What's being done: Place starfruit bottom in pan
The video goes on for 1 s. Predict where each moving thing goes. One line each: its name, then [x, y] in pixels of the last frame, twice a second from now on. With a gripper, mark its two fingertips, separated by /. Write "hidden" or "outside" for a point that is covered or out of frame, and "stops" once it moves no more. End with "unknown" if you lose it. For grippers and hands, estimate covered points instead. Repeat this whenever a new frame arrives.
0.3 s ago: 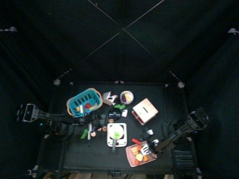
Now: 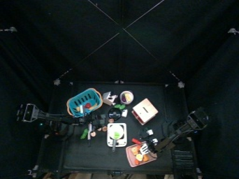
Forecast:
white slotted spatula: [146, 148] [133, 134] [126, 131]
right gripper: [148, 146]/[149, 149] [135, 132]/[136, 135] [128, 129]/[129, 132]

